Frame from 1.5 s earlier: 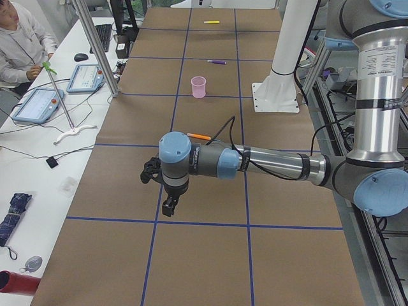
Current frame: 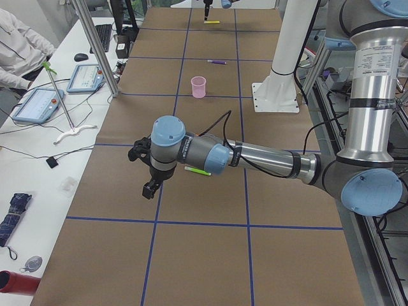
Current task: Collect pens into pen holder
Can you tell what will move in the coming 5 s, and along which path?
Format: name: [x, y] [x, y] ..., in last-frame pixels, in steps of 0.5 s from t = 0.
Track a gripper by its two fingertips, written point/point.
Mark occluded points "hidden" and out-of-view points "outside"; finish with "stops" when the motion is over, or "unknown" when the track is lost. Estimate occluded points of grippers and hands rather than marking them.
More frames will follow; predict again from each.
yellow pen: [212, 22] [212, 22] [212, 22] [211, 22] [210, 21] [208, 21] [200, 18] [189, 19] [180, 26] [179, 36] [184, 48]
robot's left gripper: [151, 196]/[166, 178] [150, 195]/[165, 177] [150, 195]/[165, 177] [150, 195]/[166, 177] [150, 195]/[166, 178] [151, 195]/[166, 178] [150, 193]/[166, 176] [146, 181]/[163, 167] [145, 175]/[163, 163] [148, 172]/[165, 160] [148, 171]/[166, 159]
robot's right gripper: [205, 21]/[206, 16] [206, 24]/[207, 20] [209, 24]/[209, 20] [211, 24]/[211, 21] [211, 24]/[211, 22] [210, 24]/[210, 23] [201, 21]/[201, 20] [187, 19]/[187, 18] [179, 26]/[178, 26] [177, 38]/[176, 38] [180, 55]/[180, 54]

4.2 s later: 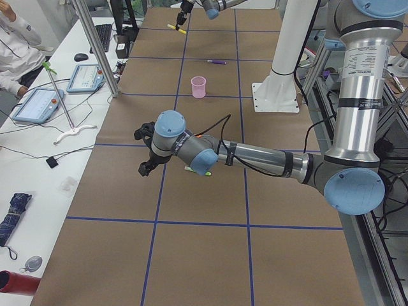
yellow pen: [177, 29] [181, 41] [185, 54] [190, 65] [193, 75] [197, 84] [198, 88] stops
robot's left gripper: [146, 174]/[164, 162] [148, 171]/[166, 159] [148, 171]/[166, 160] [149, 173]/[166, 161] [148, 174]/[165, 162] [148, 174]/[165, 162] [148, 174]/[165, 162] [161, 169]/[173, 155] [177, 171]/[185, 157] [187, 175]/[194, 162] [192, 173]/[194, 167]
robot's right gripper: [176, 31]/[176, 31] [177, 46]/[177, 45] [183, 60]/[182, 59] [190, 66]/[190, 65] [194, 73]/[194, 71] [195, 75]/[194, 73] [195, 76]/[193, 69] [183, 71]/[182, 64] [176, 55]/[178, 49] [175, 45]/[177, 38] [176, 39]/[177, 33]

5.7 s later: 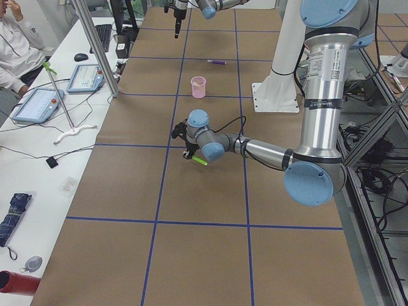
green pen: [195, 158] hidden hidden hidden [196, 73] [197, 78] hidden hidden hidden hidden hidden
robot's left gripper: [190, 158]/[192, 155] [181, 112]/[183, 110] [185, 75]/[188, 73] [192, 66]/[194, 65] [194, 67]/[196, 65] [193, 66]/[195, 64] [188, 69]/[199, 63] [179, 77]/[192, 70] [163, 99]/[175, 90] stops
robot's right gripper: [176, 39]/[177, 33] [176, 39]/[177, 33] [176, 39]/[177, 33] [176, 39]/[177, 33] [176, 40]/[176, 33] [176, 40]/[176, 33] [176, 39]/[176, 33] [178, 39]/[179, 33] [187, 46]/[189, 40] [197, 56]/[200, 49] [207, 61]/[210, 55]

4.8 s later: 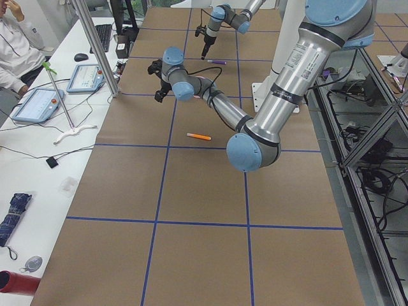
purple pen: [217, 62] [217, 62] [217, 62] [217, 62] [217, 62] [217, 62] [209, 60] [201, 58] hidden hidden hidden
robot's right gripper: [202, 60]/[205, 53] [209, 62]/[212, 57] [213, 64]/[214, 60] [214, 64]/[216, 60] [215, 64]/[216, 61] [215, 64]/[216, 62] [214, 63]/[214, 61] [199, 60]/[200, 59] [187, 58]/[187, 57] [182, 64]/[183, 63] [184, 70]/[185, 68]

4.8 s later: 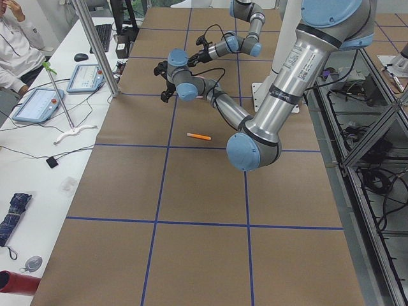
orange pen: [199, 136] [199, 136] [199, 136] [199, 136] [199, 136] [199, 136] [199, 136] [199, 136] [200, 132] [198, 115] [195, 89]
robot's left gripper: [167, 102]/[178, 92] [167, 103]/[178, 93] [167, 103]/[179, 93] [169, 103]/[180, 94] [179, 114]/[187, 103] [186, 131]/[191, 119] [190, 138]/[194, 127] [194, 138]/[196, 131] [195, 135]/[196, 133] [194, 122]/[195, 120] [190, 90]/[192, 88]
robot's right gripper: [182, 67]/[182, 65] [188, 72]/[188, 71] [190, 74]/[191, 71] [187, 69]/[190, 64] [177, 58]/[181, 52] [172, 40]/[175, 34] [172, 34]/[175, 29] stops

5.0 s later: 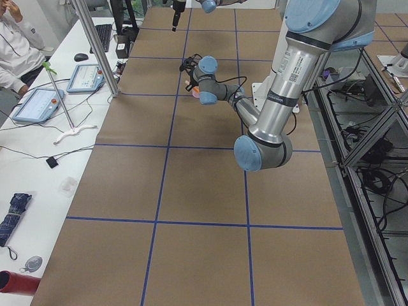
orange pen: [194, 88] [191, 69] [196, 67] [197, 79] [198, 85] hidden hidden [198, 85] stops
robot's left gripper: [190, 88]/[192, 86] [188, 67]/[191, 65] [192, 64]/[194, 62] [192, 65]/[195, 63] [189, 66]/[197, 62] [187, 72]/[198, 65] [178, 88]/[189, 78] [162, 107]/[173, 95] [146, 138]/[160, 125] [150, 177]/[162, 160] [164, 211]/[175, 192]
robot's right gripper: [174, 32]/[176, 27] [174, 32]/[176, 27] [173, 32]/[175, 26] [173, 32]/[175, 26] [173, 32]/[175, 26] [172, 26]/[173, 21] [176, 16]/[176, 10] [191, 8]/[190, 3] [204, 6]/[203, 1] [208, 6]/[207, 1] [208, 7]/[208, 2]

